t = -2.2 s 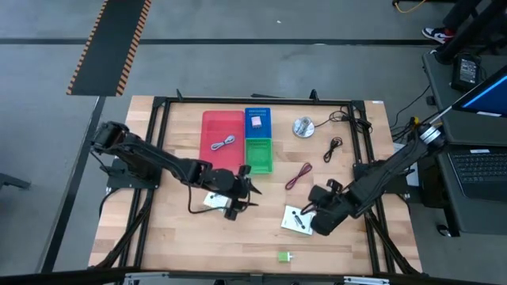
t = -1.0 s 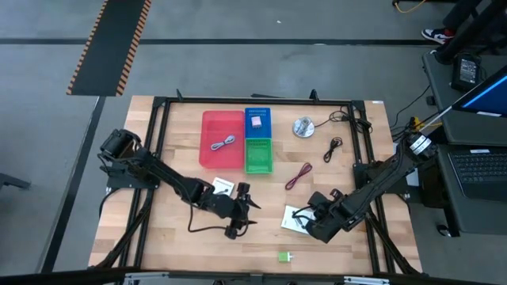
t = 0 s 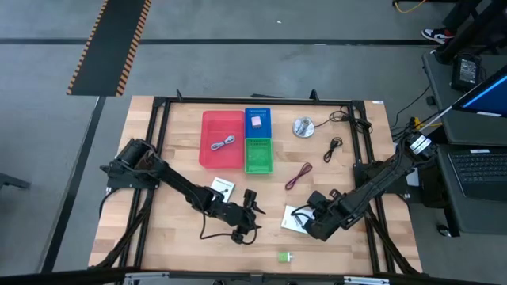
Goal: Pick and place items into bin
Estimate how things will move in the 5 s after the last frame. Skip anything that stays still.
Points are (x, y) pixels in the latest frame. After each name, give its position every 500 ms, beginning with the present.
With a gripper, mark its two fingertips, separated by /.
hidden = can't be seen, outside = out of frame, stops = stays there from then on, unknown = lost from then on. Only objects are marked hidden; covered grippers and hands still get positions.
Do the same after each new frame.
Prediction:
robot's left gripper: (266, 214)/(262, 226) (266, 214)/(262, 227) (266, 214)/(262, 227) (266, 214)/(262, 226) (266, 216)/(260, 225) (270, 219)/(264, 227) (274, 219)/(266, 225) (280, 219)/(272, 225) (283, 220)/(274, 225) (285, 216)/(278, 221) (283, 222)/(280, 224)
robot's right gripper: (315, 214)/(315, 214) (315, 215)/(315, 215) (315, 216)/(315, 216) (314, 217)/(314, 217) (310, 219)/(310, 219) stops

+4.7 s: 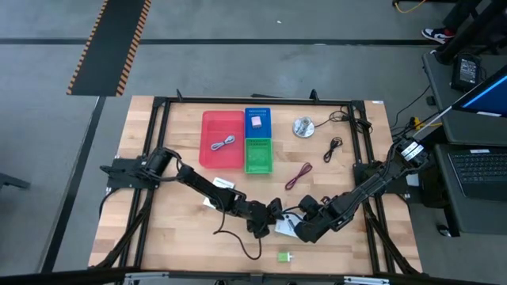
white product box: (292, 223) (292, 225) (292, 225) (289, 218) (279, 196) (267, 170) (261, 158) (260, 159) (259, 158) (255, 156) (253, 155)
robot's left gripper: (285, 219)/(279, 222) (283, 225)/(281, 227) (282, 226)/(280, 227) (280, 222)/(278, 224) (271, 200)/(270, 202) (259, 174)/(259, 177) (256, 162)/(256, 165) (255, 160)/(255, 163) (256, 158)/(256, 161) (253, 157)/(254, 159) (253, 155)/(253, 157)
robot's right gripper: (306, 220)/(306, 220) (306, 220)/(306, 220) (304, 217)/(304, 217) (304, 206)/(304, 206) (299, 197)/(299, 197) (296, 198)/(296, 198) (285, 202)/(285, 202) (290, 186)/(290, 186) (288, 178)/(288, 178) (289, 171)/(289, 171) (288, 167)/(288, 167)

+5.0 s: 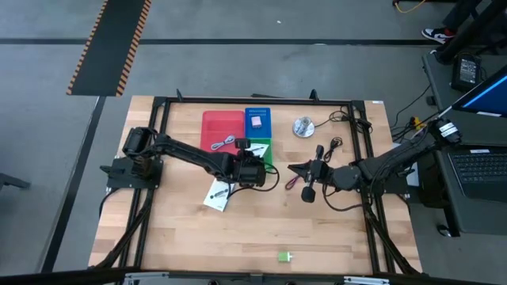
robot's left gripper: (253, 155)/(253, 157) (255, 158)/(256, 162) (257, 161)/(257, 167) (258, 159)/(259, 165) (256, 161)/(256, 166) (234, 154)/(234, 155) (220, 155)/(220, 155) (214, 152)/(214, 152) stops
robot's right gripper: (288, 167)/(288, 167) (288, 167)/(288, 167) (288, 167)/(288, 167) (288, 167)/(288, 167) (288, 167)/(288, 167) (288, 166)/(288, 166) (288, 153)/(288, 153) (305, 133)/(305, 133) (318, 140)/(322, 139) (322, 145)/(328, 144) (326, 154)/(332, 154)

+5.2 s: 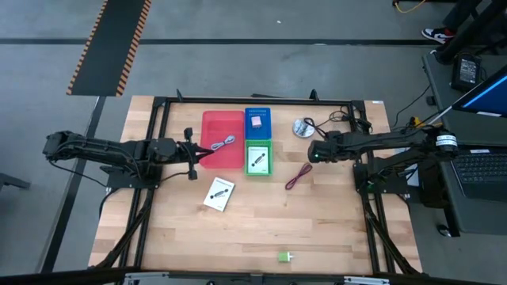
black coiled cable: hidden hidden hidden hidden hidden hidden (293, 161) (279, 162) (269, 157) (261, 150) (237, 131)
robot's right gripper: (324, 155)/(331, 155) (323, 156)/(330, 156) (326, 157)/(329, 157) (326, 158)/(327, 158) (323, 161)/(323, 161) (315, 167)/(315, 167) (308, 173)/(308, 173) (286, 172)/(286, 172) (277, 166)/(277, 166) (267, 154)/(267, 154) (244, 138)/(244, 138)

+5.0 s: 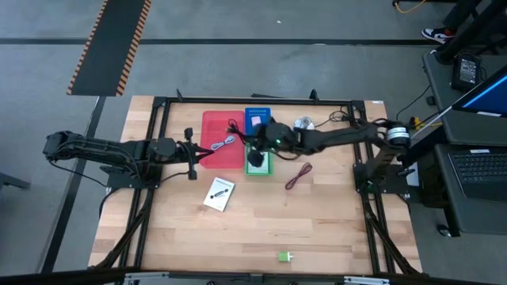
black coiled cable: (237, 131) (229, 127) (225, 128) (222, 129) (221, 130) (225, 129) (228, 127) stops
robot's right gripper: (244, 138)/(244, 138) (236, 133)/(236, 133) (235, 132)/(235, 132) (232, 137)/(232, 137) (229, 135)/(229, 135) (231, 135)/(231, 135) (231, 131)/(232, 130) (233, 131)/(234, 128) (239, 145)/(240, 142) (247, 158)/(248, 156) (277, 170)/(277, 167)

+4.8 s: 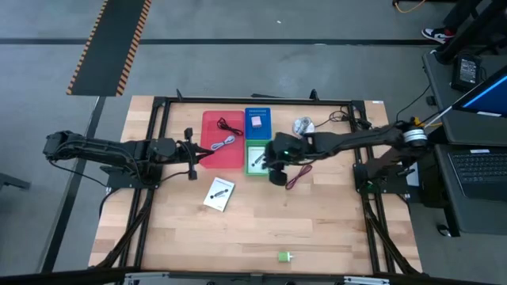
maroon coiled cable: (299, 176) (299, 176) (299, 176) (299, 176) (299, 176) (298, 175) (297, 174) (297, 173) (296, 170) (294, 167) (290, 161)
robot's right gripper: (263, 164)/(263, 161) (293, 175)/(293, 172) (303, 178)/(303, 175) (304, 179)/(304, 174) (301, 176)/(301, 168) (299, 177)/(300, 168) (301, 179)/(301, 171) (301, 177)/(301, 176) (299, 177)/(299, 177) (297, 170)/(297, 170) (290, 164)/(290, 164)

